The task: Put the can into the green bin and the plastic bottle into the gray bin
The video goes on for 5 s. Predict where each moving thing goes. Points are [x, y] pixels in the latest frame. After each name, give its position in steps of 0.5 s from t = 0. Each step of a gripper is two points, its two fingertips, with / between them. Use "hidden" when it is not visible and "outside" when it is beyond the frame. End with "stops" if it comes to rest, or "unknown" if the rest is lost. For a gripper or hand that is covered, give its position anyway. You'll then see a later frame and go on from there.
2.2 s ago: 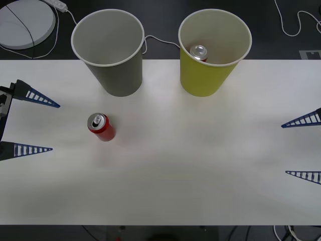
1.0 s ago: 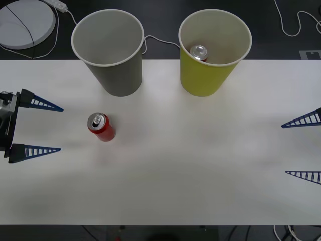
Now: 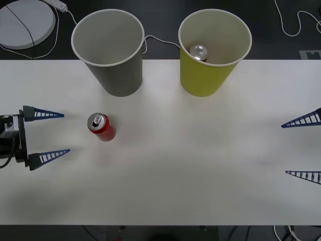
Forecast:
red soda can: [101, 127] [101, 127] [101, 127] [101, 127] [101, 127] [102, 128] [104, 127] [96, 124] [80, 120] [65, 113] [58, 103]
robot's left gripper: [71, 151]/[65, 119] [81, 150]/[72, 121] [93, 146]/[83, 119] [106, 142]/[94, 116] [116, 138]/[103, 113] [120, 134]/[110, 115] [116, 127]/[113, 121] [108, 124]/[105, 118] [93, 124]/[91, 117] [79, 117]/[77, 110] [71, 108]/[69, 100]

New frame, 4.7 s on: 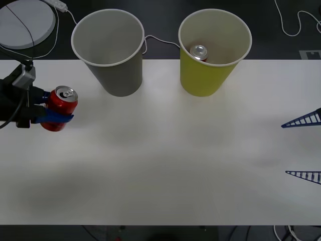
red soda can: [59, 108] [58, 99] [78, 76] [109, 52] [159, 28] [192, 14] [219, 3] [222, 22] [213, 65] [211, 69] [211, 69]
robot's left gripper: [74, 113]/[72, 106] [73, 105]/[72, 97] [90, 87]/[88, 79] [123, 60]/[120, 52] [173, 35]/[168, 28] [212, 14]/[206, 8] [238, 1]/outside [244, 1]/outside [246, 9]/outside [212, 21]/outside [156, 49]/[144, 19]

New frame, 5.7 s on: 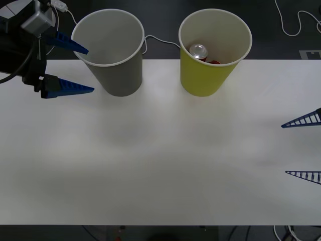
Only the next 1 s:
robot's left gripper: [91, 90]/[86, 55] [76, 118]/[75, 81] [65, 142]/[70, 103]

